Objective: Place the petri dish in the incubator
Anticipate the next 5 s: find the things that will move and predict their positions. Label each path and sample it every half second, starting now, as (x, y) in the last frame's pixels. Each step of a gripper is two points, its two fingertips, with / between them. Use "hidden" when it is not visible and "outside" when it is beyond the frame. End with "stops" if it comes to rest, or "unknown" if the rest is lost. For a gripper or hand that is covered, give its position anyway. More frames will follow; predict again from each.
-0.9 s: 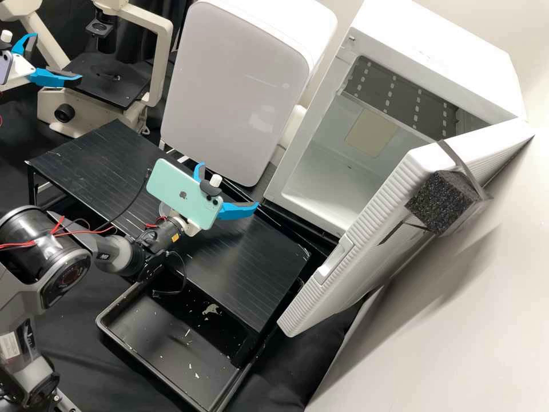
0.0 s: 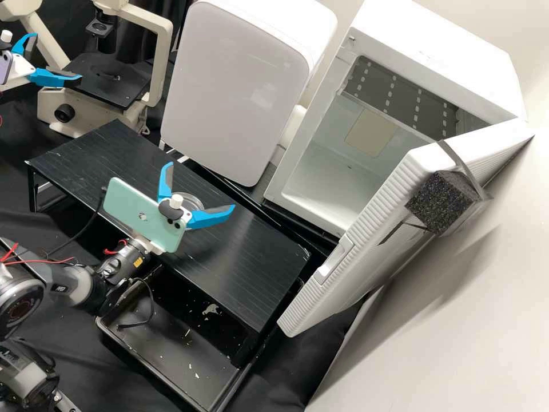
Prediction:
clear petri dish: (183, 209) (183, 209) (183, 209) (183, 209) (182, 208) (182, 207) (182, 206) (211, 221) (264, 215) (318, 209) (329, 206)
robot's right gripper: (232, 210)/(171, 168) (212, 218)/(150, 180) (214, 222)/(153, 184) (214, 225)/(154, 189) (211, 219)/(167, 193) (210, 218)/(165, 192) (210, 217)/(165, 191) (239, 233)/(198, 199) (302, 242)/(265, 201) (349, 228)/(316, 187) (357, 215)/(324, 178)

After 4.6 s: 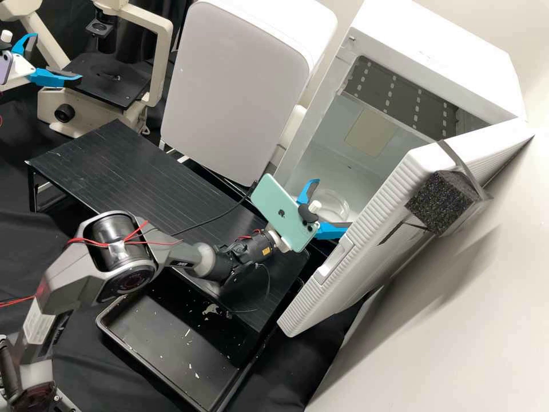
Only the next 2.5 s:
robot's right gripper: (352, 225)/(319, 185) (355, 216)/(323, 180) (357, 226)/(314, 179) (358, 227)/(314, 180) (350, 228)/(301, 182) (320, 260)/(273, 203)

